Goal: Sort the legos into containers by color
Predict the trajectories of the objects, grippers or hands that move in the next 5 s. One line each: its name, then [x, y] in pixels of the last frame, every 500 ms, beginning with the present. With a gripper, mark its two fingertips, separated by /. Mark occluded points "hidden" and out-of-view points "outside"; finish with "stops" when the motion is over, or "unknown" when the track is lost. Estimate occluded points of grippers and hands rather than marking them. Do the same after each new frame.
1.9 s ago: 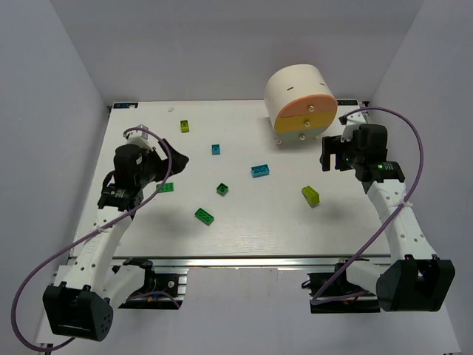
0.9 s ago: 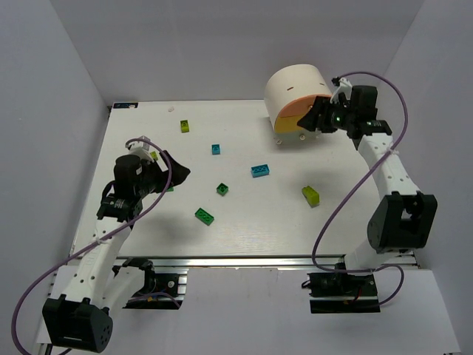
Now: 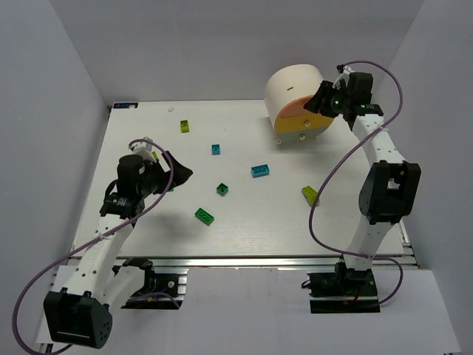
orange drawer: [307, 106] [308, 109] [311, 116] [313, 120] stops
long green brick: [205, 217] [205, 217] [205, 217] [205, 217] [205, 217] [209, 210] [269, 123] [290, 107] [304, 113] [309, 118] [309, 118]
robot's left gripper: [173, 179]/[191, 171] [177, 182]/[194, 174] [182, 200]/[198, 188] [187, 214]/[203, 202] [199, 224]/[215, 213] [208, 213]/[215, 209] [265, 130]/[273, 129] [291, 106]/[297, 106] [300, 109]/[312, 110] [261, 91]/[267, 91] [161, 177]/[183, 163]
robot's right gripper: [305, 106]/[315, 109] [307, 109]/[311, 110] [314, 129]/[319, 129] [306, 140]/[321, 140] [307, 166]/[322, 162] [306, 174]/[319, 168] [309, 180]/[309, 180] [310, 183]/[310, 183] [306, 188]/[312, 182] [286, 194]/[290, 182] [232, 196]/[239, 180]

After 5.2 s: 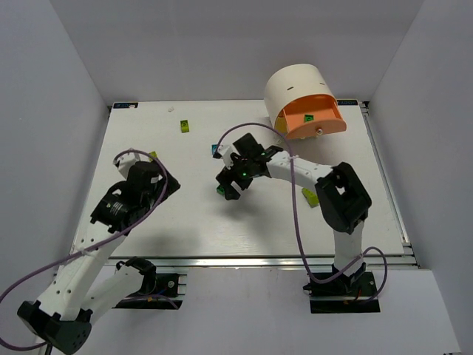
small square green brick: [222, 189] hidden hidden [263, 111] hidden hidden [310, 116] stops
flat green brick: hidden [165, 188] [165, 188] hidden [165, 188] [165, 188] [165, 188] [165, 188] [166, 189] [195, 159] [246, 107]
robot's left gripper: [155, 195]/[175, 181] [154, 215]/[173, 199] [169, 211]/[176, 205] [166, 210]/[181, 192] [161, 205]/[175, 187] [160, 203]/[173, 185] [160, 204]/[173, 186] [164, 195]/[173, 180] [165, 195]/[169, 188] [179, 179]/[185, 174] [247, 113]/[252, 112]
robot's right gripper: [226, 198]/[237, 183] [220, 197]/[232, 184] [224, 190]/[229, 184] [261, 115]/[269, 110] [311, 98]/[321, 96] [308, 111]/[322, 108] [302, 115]/[321, 107] [295, 141]/[309, 127] [293, 155]/[306, 141] [292, 158]/[304, 144] [302, 158]/[302, 158]

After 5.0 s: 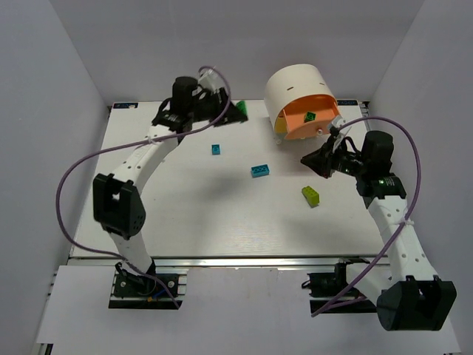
orange drawer: [313, 120] [313, 120] [313, 120] [313, 120] [313, 120] [310, 112] [309, 102] stops
flat green brick: [241, 109] [291, 94] [302, 105] [310, 117] [310, 117] hidden hidden hidden hidden hidden hidden
robot's left gripper: [242, 119]/[247, 117] [290, 106]/[295, 107] [300, 110]/[308, 112] [294, 98]/[297, 98] [214, 118]/[231, 115] [199, 165]/[216, 159] [199, 174]/[216, 166] [200, 178]/[217, 170] [199, 177]/[215, 169] [197, 176]/[214, 168] [187, 171]/[205, 162]
robot's right gripper: [301, 158]/[302, 157] [305, 174]/[305, 174] [304, 180]/[306, 178] [305, 174]/[305, 174] [314, 147]/[314, 147] [311, 123]/[311, 123] [308, 109]/[308, 109] [304, 137]/[315, 133] [304, 128]/[316, 128] [304, 118]/[313, 118] [308, 120]/[313, 120]

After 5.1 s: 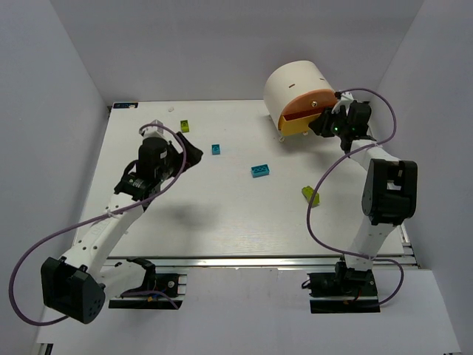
long lime brick: [310, 195] [310, 195] [310, 195] [310, 195] [310, 196] [308, 197] [291, 171] [269, 132] [262, 117] [262, 119] [266, 116]
small lime brick: [313, 201] [313, 201] [313, 201] [313, 201] [313, 202] [310, 202] [293, 178] [271, 142] [264, 127] stops
robot's left gripper: [181, 162]/[201, 152] [180, 157]/[200, 147] [190, 164]/[208, 154] [194, 173]/[212, 163] [193, 176]/[210, 166] [195, 177]/[212, 167] [224, 173]/[234, 163] [249, 142]/[257, 144] [259, 133]/[267, 136] [264, 128]/[268, 130] [265, 127]/[267, 128]
robot's right gripper: [311, 125]/[315, 124] [310, 139]/[321, 138] [312, 160]/[325, 155] [310, 187]/[325, 183] [300, 199]/[315, 192] [306, 198]/[313, 195] [285, 175]/[288, 169] [266, 129]/[268, 127] [263, 120]/[264, 121] stops

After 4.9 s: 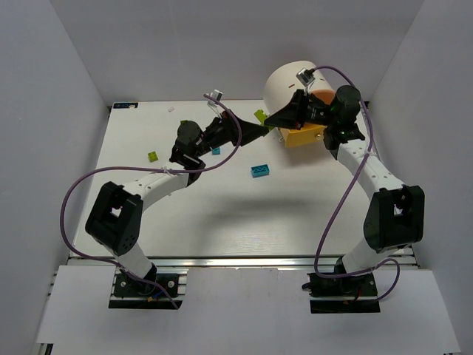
long lime brick: [262, 118] [276, 109] [297, 83] [309, 106] [307, 120] stops
small lime brick: [266, 129] [262, 133] [260, 140] [258, 144] [269, 125] [291, 118] [304, 124] [311, 127] stops
robot's left gripper: [265, 128]/[267, 129] [263, 131]/[265, 132] [261, 139]/[264, 139] [257, 145]/[261, 145] [268, 125]/[272, 125] [290, 118]/[295, 118] [299, 118]/[308, 117] [295, 115]/[295, 115] [197, 113]/[211, 105] [183, 139]/[199, 133] [177, 137]/[190, 133]
robot's right gripper: [264, 120]/[264, 120] [276, 110]/[276, 111] [296, 86]/[300, 84] [311, 113]/[316, 105] [310, 118]/[315, 107] [322, 113]/[322, 113] [323, 129]/[324, 128] [320, 136]/[320, 136] [312, 148]/[328, 138] [315, 148]/[332, 139] [315, 148]/[333, 140]

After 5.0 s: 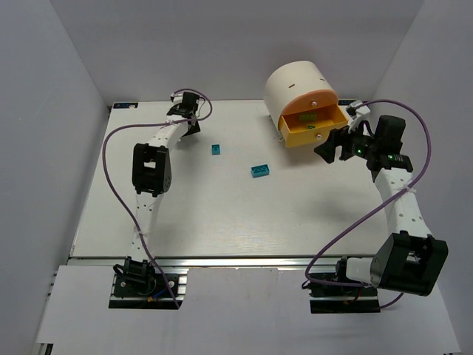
medium lime brick: hidden hidden hidden [243, 99] [297, 107] [301, 112] [300, 121] [299, 128] stops
small square lime brick: hidden hidden hidden hidden [153, 156] hidden hidden hidden hidden [155, 156] [171, 153]
robot's left gripper: [176, 136]/[189, 132] [177, 127]/[185, 125] [189, 131]/[195, 129] [237, 104]/[242, 105] [290, 110]/[296, 112] [297, 110]/[303, 112] [295, 107]/[304, 109] [202, 108]/[202, 108] [147, 179]/[162, 167] [145, 163]/[160, 155] [156, 159]/[163, 156]
robot's right gripper: [315, 148]/[333, 140] [315, 149]/[332, 141] [316, 148]/[330, 141] [337, 128]/[337, 128] [338, 127]/[338, 127] [338, 131]/[338, 131] [330, 134]/[340, 131] [313, 147]/[315, 146] [303, 159]/[316, 150] [301, 158]/[315, 149] [304, 155]/[314, 149]

